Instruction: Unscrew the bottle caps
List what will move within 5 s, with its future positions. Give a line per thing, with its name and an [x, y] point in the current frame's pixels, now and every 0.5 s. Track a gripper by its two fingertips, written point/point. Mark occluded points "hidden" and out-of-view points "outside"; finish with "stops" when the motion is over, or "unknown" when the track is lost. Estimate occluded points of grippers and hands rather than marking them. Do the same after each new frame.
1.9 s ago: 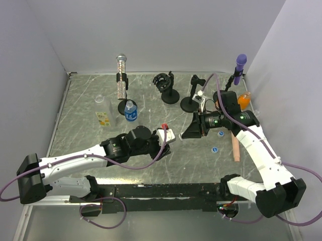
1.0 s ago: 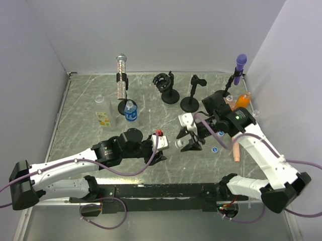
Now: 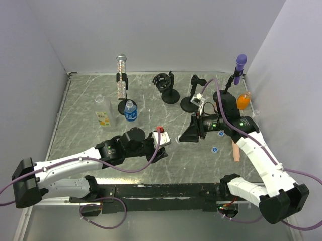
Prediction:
clear plastic bottle: [162, 143] [162, 143] [162, 142] [161, 143] [161, 146] [161, 145] [161, 144] [162, 145] [162, 146] [163, 154] [159, 156]
white bottle cap: [178, 139] [178, 139] [178, 137] [178, 139] [178, 143] [178, 142] [178, 140] [179, 142] [179, 143] [182, 153] [189, 135]
robot's left gripper: [164, 146]/[168, 155] [164, 145]/[168, 154] [165, 145]/[168, 154] [164, 145]/[167, 154] [163, 148]/[166, 157] [164, 146]/[167, 156] [164, 146]/[167, 155] [165, 147]/[167, 157] [165, 146]/[167, 156] [167, 160]/[167, 168] [161, 160]/[161, 169]
robot's right gripper: [179, 139]/[182, 135] [178, 139]/[180, 136] [179, 141]/[180, 136] [180, 143]/[176, 136] [182, 142]/[179, 124] [180, 143]/[183, 134] [178, 143]/[180, 137] [181, 145]/[180, 140] [183, 146]/[180, 138] [188, 152]/[184, 146] [190, 137]/[190, 130]

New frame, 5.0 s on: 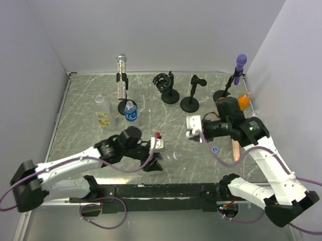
clear plastic bottle: [160, 156] [138, 142] [130, 137] [133, 139] [137, 141] [142, 147] [148, 152] [149, 153] [167, 141] [193, 120] [196, 117]
white bottle cap: [189, 134] [187, 146] [184, 145] hidden hidden [188, 146] stops
robot's left gripper: [162, 160]/[163, 169] [145, 138]/[150, 146] [134, 131]/[141, 136] [138, 135]/[145, 140] [142, 138]/[148, 144] [149, 147]/[154, 154] [156, 151]/[159, 159] [156, 151]/[159, 159] [151, 137]/[160, 153] [141, 133]/[153, 148] [136, 132]/[149, 147]
robot's right gripper: [189, 138]/[189, 131] [186, 148]/[187, 144] [183, 147]/[185, 144] [183, 146]/[185, 143] [187, 147]/[192, 143] [183, 141]/[181, 123] [166, 150]/[159, 134] [160, 149]/[158, 143] [169, 139]/[168, 134] [195, 111]/[198, 107] [197, 110]/[200, 106]

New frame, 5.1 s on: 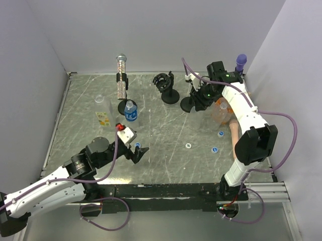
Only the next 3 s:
robot's left gripper: [136, 132]/[148, 147] [136, 132]/[148, 147] [128, 116]/[144, 128] [101, 83]/[122, 86] [93, 87]/[114, 92] [93, 94]/[113, 98] [93, 97]/[113, 101]
robot's right gripper: [197, 110]/[200, 106] [198, 110]/[205, 100] [206, 101]/[219, 87] [226, 99]/[249, 93] [237, 99]/[261, 99] [236, 101]/[260, 102] [237, 101]/[260, 102]

